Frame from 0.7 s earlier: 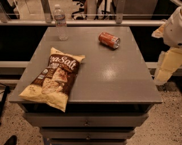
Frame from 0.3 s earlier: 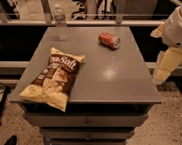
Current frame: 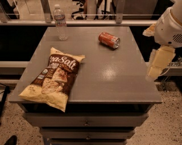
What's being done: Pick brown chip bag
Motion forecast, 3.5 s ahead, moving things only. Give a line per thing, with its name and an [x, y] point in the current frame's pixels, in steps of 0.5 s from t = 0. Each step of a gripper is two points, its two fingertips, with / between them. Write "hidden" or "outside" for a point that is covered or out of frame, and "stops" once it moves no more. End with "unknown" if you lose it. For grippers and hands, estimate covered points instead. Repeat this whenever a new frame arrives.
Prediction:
brown chip bag: [53, 79] [53, 79] [53, 79] [53, 79] [53, 79] [51, 79] [50, 79] [49, 78]
robot gripper: [149, 79]/[144, 34] [120, 70]/[113, 32] [96, 70]/[90, 36] [78, 74]/[74, 43] [66, 77]/[63, 52] [64, 76]/[62, 54] [63, 76]/[62, 57] [62, 75]/[62, 59]

